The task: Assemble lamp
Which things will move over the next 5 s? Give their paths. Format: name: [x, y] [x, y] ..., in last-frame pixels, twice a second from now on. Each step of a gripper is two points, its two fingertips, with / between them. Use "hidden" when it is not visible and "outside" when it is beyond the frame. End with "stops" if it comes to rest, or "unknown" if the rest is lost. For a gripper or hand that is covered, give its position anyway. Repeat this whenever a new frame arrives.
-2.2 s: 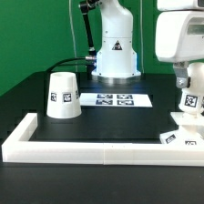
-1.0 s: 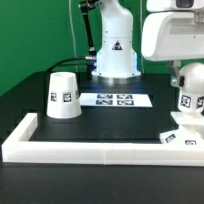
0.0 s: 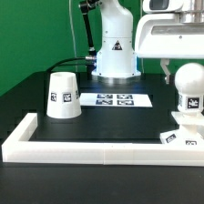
gripper: [175, 84]/outside [177, 84]/outside [185, 83]/[202, 88] [190, 83]/[200, 89] [193, 83]/[200, 90] [191, 83]/outside [186, 85]/outside [180, 87]/outside [178, 90]/outside [186, 90]/outside [190, 91]/outside

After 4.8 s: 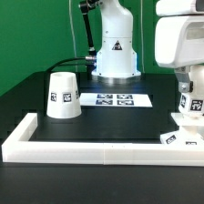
white lamp bulb: [195, 90] [194, 90] [193, 90] [193, 90] [193, 91] [192, 91] [191, 91] [191, 91] stops
gripper: [189, 91]/outside [193, 91]/[201, 85] [193, 91]/[200, 86] [186, 90]/[202, 87] [179, 89]/outside [175, 87]/outside [173, 87]/outside [178, 86]/[202, 92] [186, 85]/[200, 93] [185, 85]/outside [183, 87]/outside

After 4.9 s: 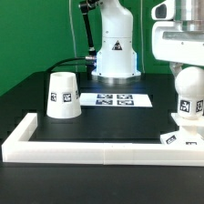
gripper: [183, 86]/outside [180, 88]/outside [178, 90]/outside [179, 92]/outside [183, 93]/outside [196, 93]/[199, 87] [195, 93]/[193, 88] [191, 93]/[196, 88] [183, 90]/outside [178, 89]/outside [174, 88]/outside

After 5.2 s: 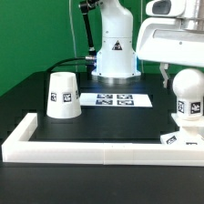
gripper: [173, 89]/outside [178, 87]/outside [182, 87]/[201, 95] [180, 88]/outside [180, 89]/outside [176, 92]/outside [172, 94]/outside [178, 96]/outside [189, 97]/[199, 89] [193, 97]/[191, 89] [191, 96]/[190, 90]

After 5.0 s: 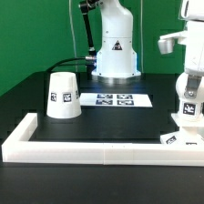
white lamp bulb: [192, 94] [192, 94] [192, 94] [192, 94] [193, 94] [193, 94] [193, 94] [190, 93] [187, 93] [185, 92] [185, 92]
white lamp base: [187, 136] [187, 136] [186, 136] [187, 136] [188, 136] [188, 136] [187, 136] [185, 135] [182, 135] [180, 134] [180, 134]
gripper: [191, 96]/[190, 90] [182, 94]/[198, 91] [177, 92]/outside [176, 91]/outside [178, 90]/outside [181, 90]/outside [186, 89]/outside [194, 88]/[200, 97] [198, 86]/[202, 97] [202, 82]/outside [200, 82]/outside

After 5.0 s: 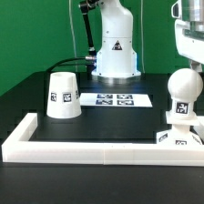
gripper: [200, 82]/outside [196, 80]/outside [181, 76]/outside [179, 78]/outside [167, 79]/[200, 88] [165, 81]/[199, 88] [148, 80]/[178, 79] [99, 75]/[130, 75] [91, 76]/[122, 76] [84, 69]/[114, 70] [72, 62]/[101, 61]

